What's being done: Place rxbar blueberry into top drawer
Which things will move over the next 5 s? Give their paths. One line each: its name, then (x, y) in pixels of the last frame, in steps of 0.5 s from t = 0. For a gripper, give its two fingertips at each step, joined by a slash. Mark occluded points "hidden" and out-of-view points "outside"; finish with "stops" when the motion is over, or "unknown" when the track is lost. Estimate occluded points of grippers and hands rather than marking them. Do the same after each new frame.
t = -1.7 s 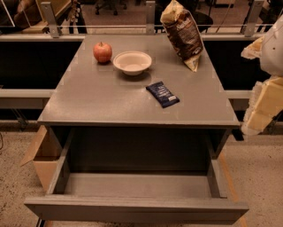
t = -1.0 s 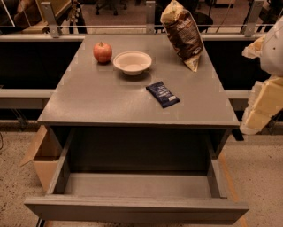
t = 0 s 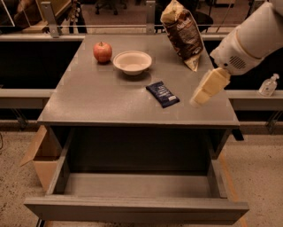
dark blue snack bar: (163, 94) (163, 94) (163, 94) (163, 94) (163, 94) (163, 94) (163, 94) (160, 95) (159, 94) (156, 92) (149, 88)
robot gripper: (194, 104)/(197, 93) (181, 103)/(178, 97) (175, 103)/(172, 98) (163, 106)/(165, 94) (155, 108)/(159, 93) (149, 109)/(155, 92) (147, 110)/(154, 92) (148, 103)/(154, 89) (148, 99)/(153, 86) (145, 95)/(150, 83) (139, 91)/(144, 78)

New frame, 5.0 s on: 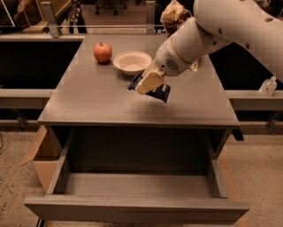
dark blue snack bar: (149, 88) (148, 100) (148, 122) (149, 141) (149, 145) (145, 155) (142, 164) (140, 171) (141, 176) (140, 178) (139, 179)
robot gripper: (139, 91)/(144, 78) (139, 105)/(143, 89) (138, 129)/(143, 112) (138, 149)/(142, 132) (139, 153)/(142, 137) (136, 163)/(139, 146) (133, 172)/(136, 155) (131, 179)/(134, 163) (132, 184)/(134, 168) stops

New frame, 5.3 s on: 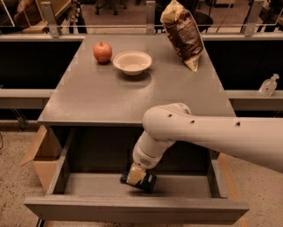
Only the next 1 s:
robot gripper: (131, 183)/(134, 168) (138, 185)/(141, 170) (145, 188)/(148, 172)

